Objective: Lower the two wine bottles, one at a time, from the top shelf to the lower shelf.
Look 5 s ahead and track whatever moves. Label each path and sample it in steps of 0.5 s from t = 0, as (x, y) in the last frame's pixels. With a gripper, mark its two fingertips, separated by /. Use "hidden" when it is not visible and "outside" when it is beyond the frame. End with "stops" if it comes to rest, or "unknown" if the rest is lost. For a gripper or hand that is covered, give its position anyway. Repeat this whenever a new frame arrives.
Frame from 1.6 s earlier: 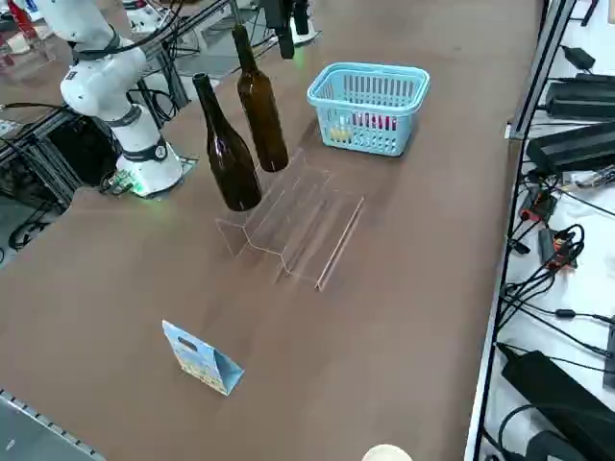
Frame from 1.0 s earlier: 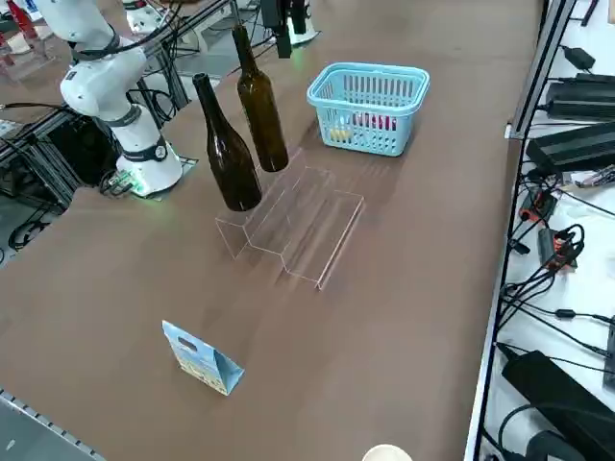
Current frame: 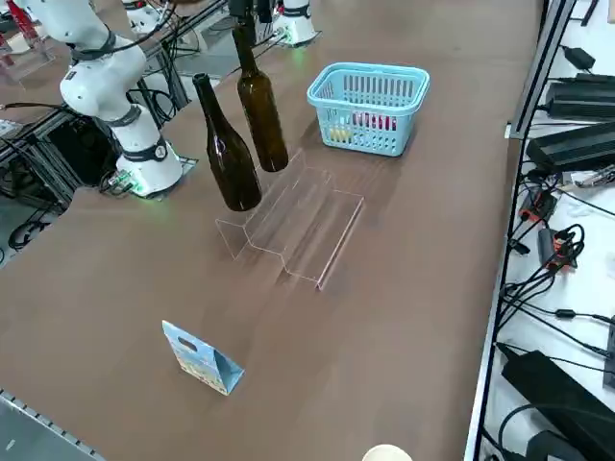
olive-brown straight wine bottle: (260, 108) (260, 108) (260, 108) (261, 108) (262, 108) (264, 108) (278, 112) (306, 121) (333, 131) (336, 142) (338, 154)
gripper: (250, 44)/(266, 23) (237, 51)/(253, 32) (236, 54)/(249, 38) (237, 55)/(249, 40) (240, 54)/(247, 45) (240, 54)/(247, 45) (259, 54)/(265, 46) (294, 61)/(298, 52) (328, 74)/(329, 65) (336, 91)/(335, 82) (339, 107)/(338, 98)

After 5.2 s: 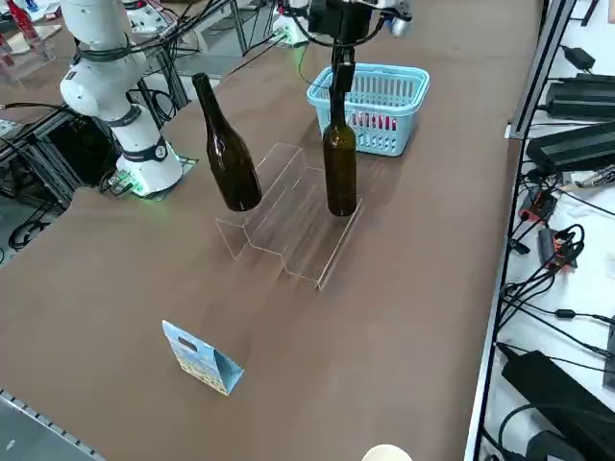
gripper: (337, 112)/(336, 103) (330, 119)/(329, 109) (328, 119)/(328, 109) (329, 116)/(328, 93) (327, 95)/(326, 73) (281, 67)/(287, 45) (227, 79)/(240, 56) (205, 105)/(220, 79) (199, 109)/(213, 85) (195, 108)/(208, 87) (195, 108)/(206, 90)

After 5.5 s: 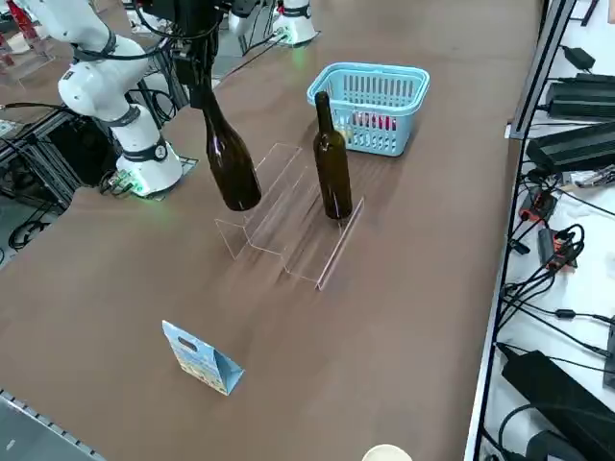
dark wide wine bottle: (229, 153) (233, 151) (248, 145) (272, 160) (299, 183) (307, 197) (309, 207) (312, 214) stops
gripper: (198, 106)/(205, 95) (202, 104)/(208, 93) (212, 89)/(217, 80) (256, 101)/(253, 92) (288, 141)/(281, 130) (293, 163)/(285, 152) (297, 175)/(288, 163) (302, 182)/(293, 170) (303, 184)/(294, 172) (310, 185)/(293, 163) (319, 167)/(298, 142)

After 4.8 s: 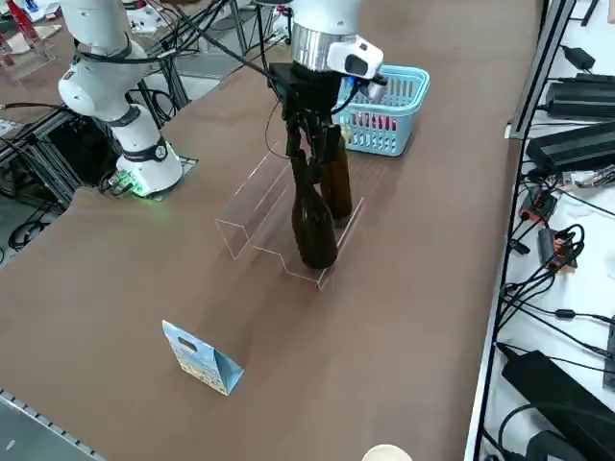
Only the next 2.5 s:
gripper: (314, 182)/(293, 156) (324, 135)/(304, 110) (303, 67)/(297, 45) (279, 30)/(291, 8) (274, 27)/(294, 6) (270, 45)/(290, 24)

